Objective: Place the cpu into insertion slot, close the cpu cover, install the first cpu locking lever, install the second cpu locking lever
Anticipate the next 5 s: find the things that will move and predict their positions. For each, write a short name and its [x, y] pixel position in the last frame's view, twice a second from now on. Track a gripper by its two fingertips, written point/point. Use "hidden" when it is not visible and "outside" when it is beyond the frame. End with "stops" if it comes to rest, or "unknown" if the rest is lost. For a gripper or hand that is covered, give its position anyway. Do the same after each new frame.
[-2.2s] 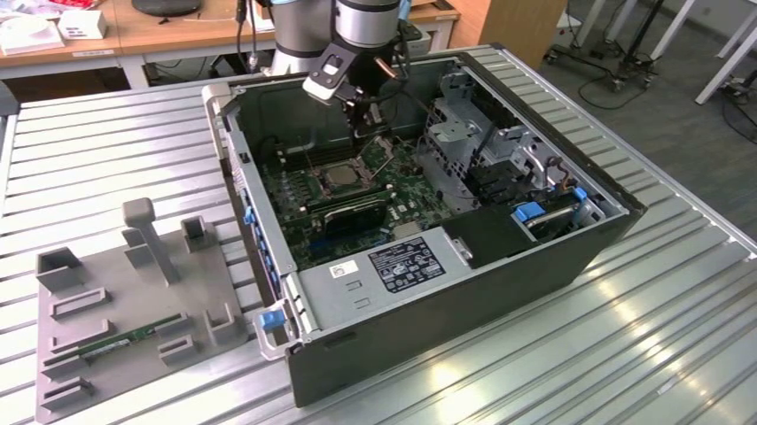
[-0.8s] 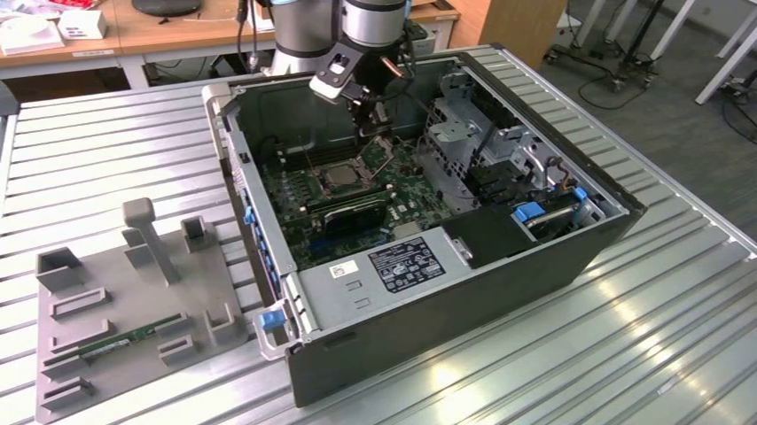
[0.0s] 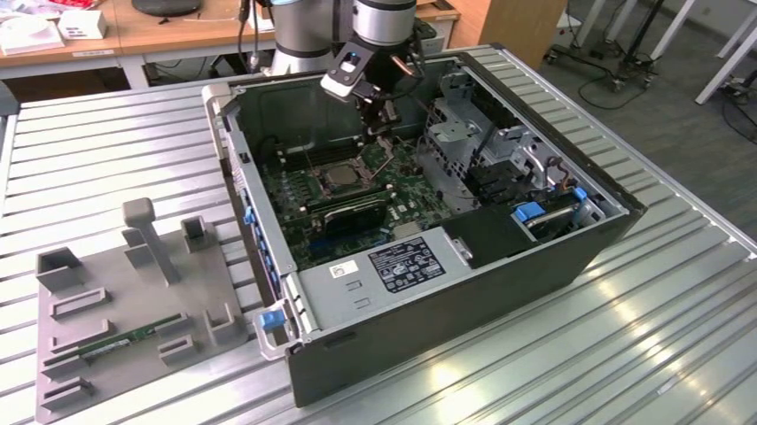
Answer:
gripper: [370, 148]/[369, 147] [375, 146]/[375, 146] [380, 145]/[379, 145] [384, 144]/[384, 144] [389, 142]/[389, 142] [395, 141]/[395, 141] [396, 141]/[396, 141] [397, 143]/[397, 143] [397, 146]/[397, 146] stops

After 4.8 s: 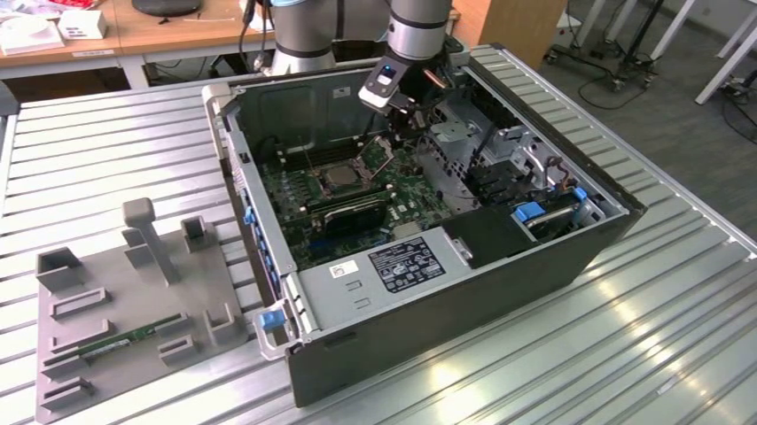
metal CPU cover frame: [375, 156] [375, 156] [374, 155] [371, 155] [364, 156] [357, 158] [352, 161] [349, 165] [347, 169] [344, 174] [342, 177]
thin metal locking lever: [382, 168] [382, 168] [381, 167] [380, 166] [374, 166] [369, 165] stops
gripper: [396, 151]/[396, 151] [396, 151]/[396, 151] [394, 152]/[393, 152] [388, 153]/[388, 153] [379, 156]/[379, 155] [369, 158]/[369, 158] [360, 161]/[360, 160] stops

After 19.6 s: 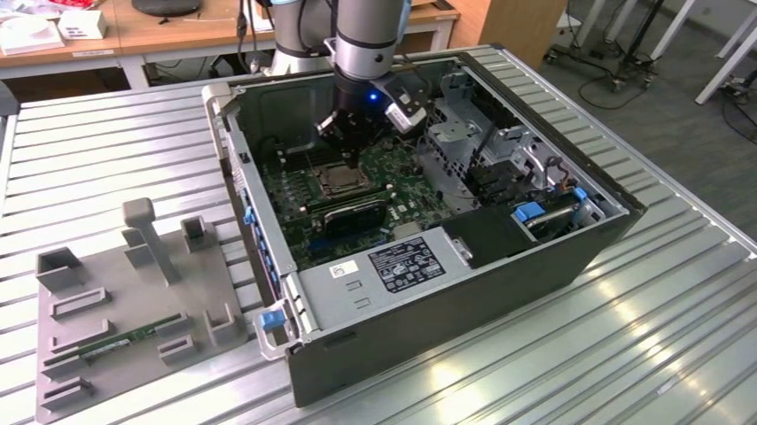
thin metal locking lever: [360, 169] [358, 170] [356, 172] [352, 175] [349, 178] [348, 180] [348, 180] stops
gripper: [352, 168]/[352, 168] [350, 169]/[350, 169] [347, 171]/[347, 171] [340, 173]/[340, 173] [333, 176]/[332, 176] [330, 177]/[330, 177] [329, 178]/[329, 178] stops

